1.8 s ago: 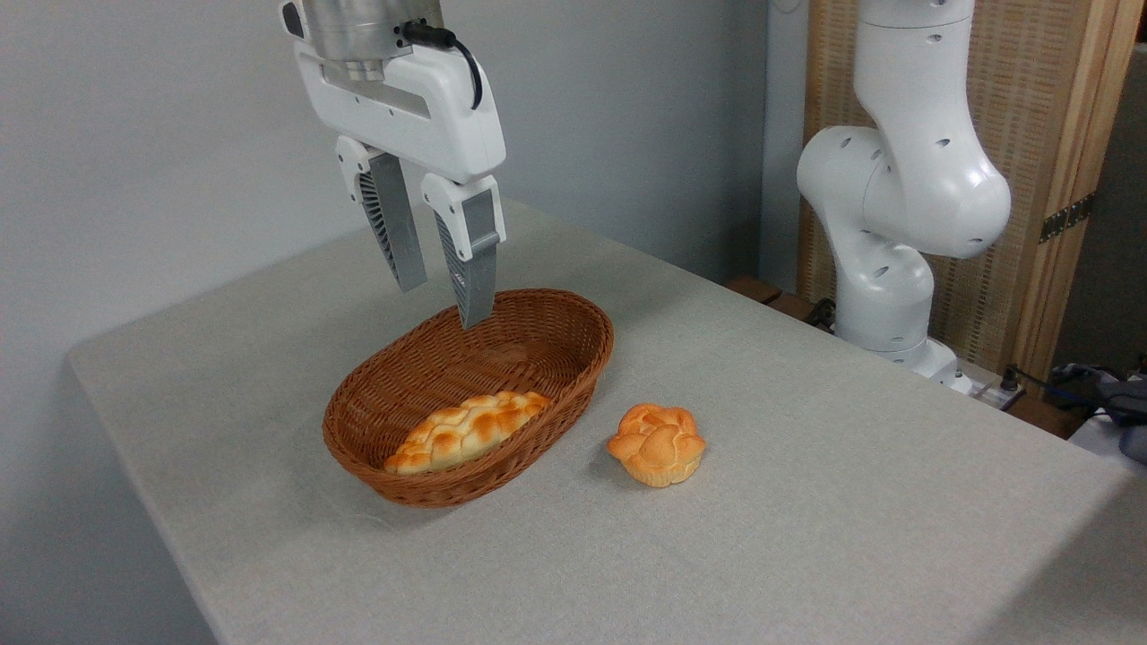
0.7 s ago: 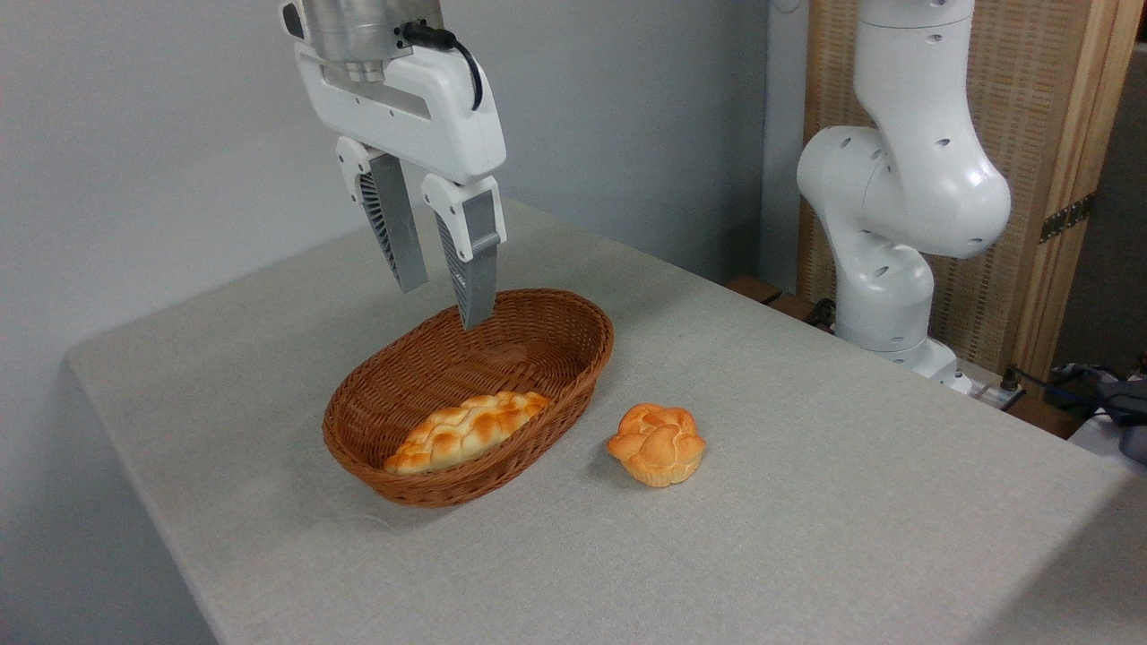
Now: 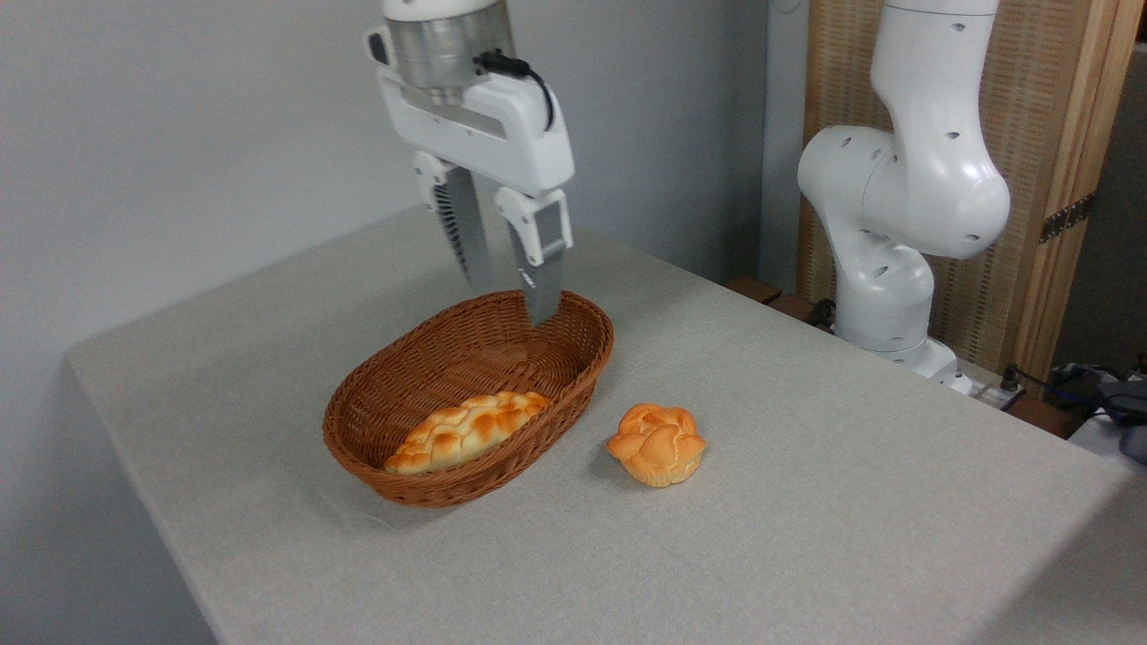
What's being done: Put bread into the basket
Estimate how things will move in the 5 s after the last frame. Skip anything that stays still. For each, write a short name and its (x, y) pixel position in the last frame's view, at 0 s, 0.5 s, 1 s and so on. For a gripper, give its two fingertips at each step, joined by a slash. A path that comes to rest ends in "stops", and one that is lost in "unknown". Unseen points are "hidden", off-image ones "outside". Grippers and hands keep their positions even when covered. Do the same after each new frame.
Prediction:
round knotted bread roll: (658, 444) (658, 444) (658, 444) (657, 445) (658, 447) (660, 450) (660, 450) (660, 450) (661, 443) (623, 402) (549, 338)
white gripper with grey fingers: (482, 287)/(539, 324) (556, 310)/(602, 359) (613, 348)/(642, 404) (636, 388)/(647, 444) (652, 408)/(654, 465) (667, 421)/(663, 478) (670, 419)/(660, 473) (674, 419)/(658, 473) (669, 428)/(661, 460) (624, 395)/(628, 413) (542, 330)/(560, 345)

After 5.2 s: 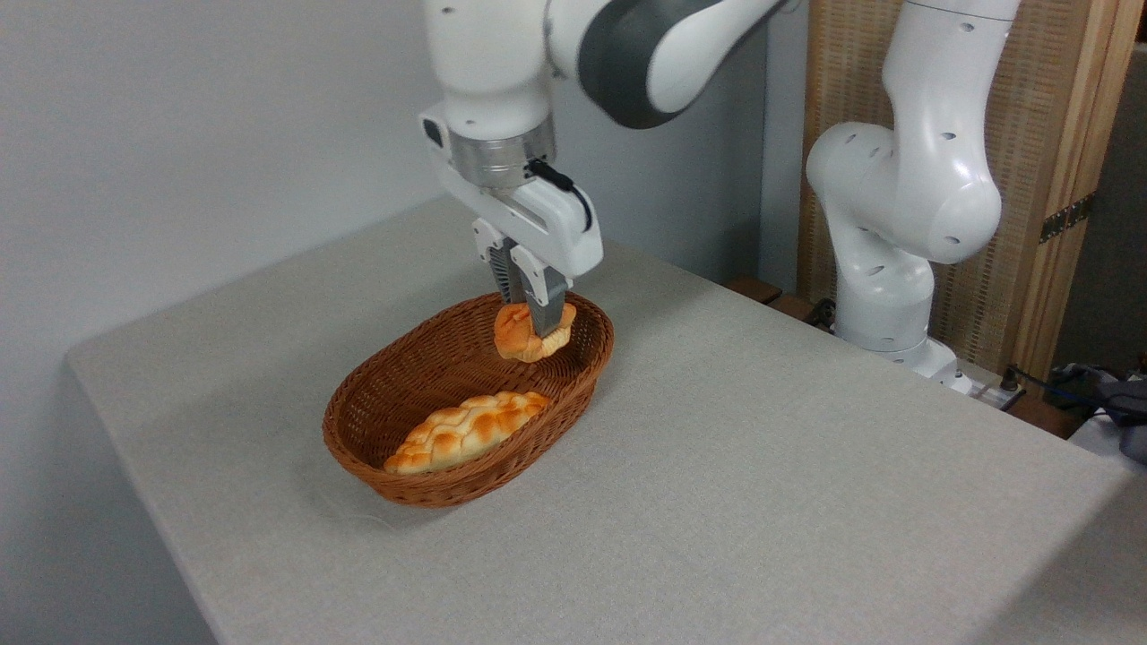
round knotted bread roll: (534, 330) (527, 331) (523, 331) (511, 349) stops
white gripper with grey fingers: (525, 322)/(545, 335) (520, 324)/(538, 337) (516, 324)/(534, 335) (498, 317)/(547, 348) (439, 285)/(490, 318) (415, 259)/(463, 294) (439, 249)/(483, 287) (451, 259)/(501, 296) (445, 264)/(500, 299) (431, 269)/(484, 307) (424, 277)/(477, 314)

